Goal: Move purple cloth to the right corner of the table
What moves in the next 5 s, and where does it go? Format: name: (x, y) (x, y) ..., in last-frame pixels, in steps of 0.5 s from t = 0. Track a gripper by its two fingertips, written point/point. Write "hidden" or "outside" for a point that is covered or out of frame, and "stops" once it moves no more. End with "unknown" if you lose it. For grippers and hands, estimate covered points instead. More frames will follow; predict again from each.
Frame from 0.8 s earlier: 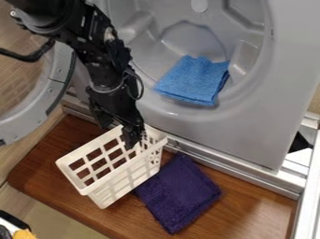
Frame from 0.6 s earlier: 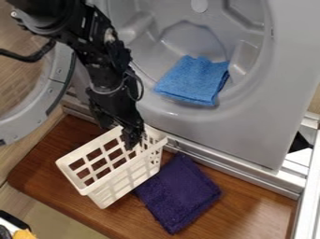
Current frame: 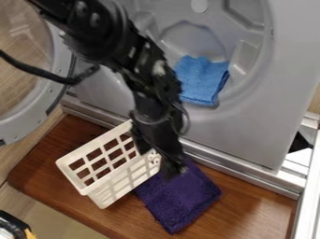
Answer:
purple cloth: (177, 193) (177, 193) (176, 193) (176, 193) (185, 192) (197, 192) (213, 195) (219, 200) (225, 204) (230, 210) (232, 216)
white plastic basket: (113, 164) (112, 163) (110, 161) (107, 159) stops
black robot gripper: (142, 153)/(167, 178) (160, 179)/(184, 208) (155, 181)/(179, 207) (150, 184)/(174, 207) (158, 184)/(182, 206) (171, 184)/(194, 207) (186, 186)/(209, 209) (192, 189)/(214, 213) (197, 193)/(219, 218) (201, 198)/(222, 226) (202, 205)/(222, 234)

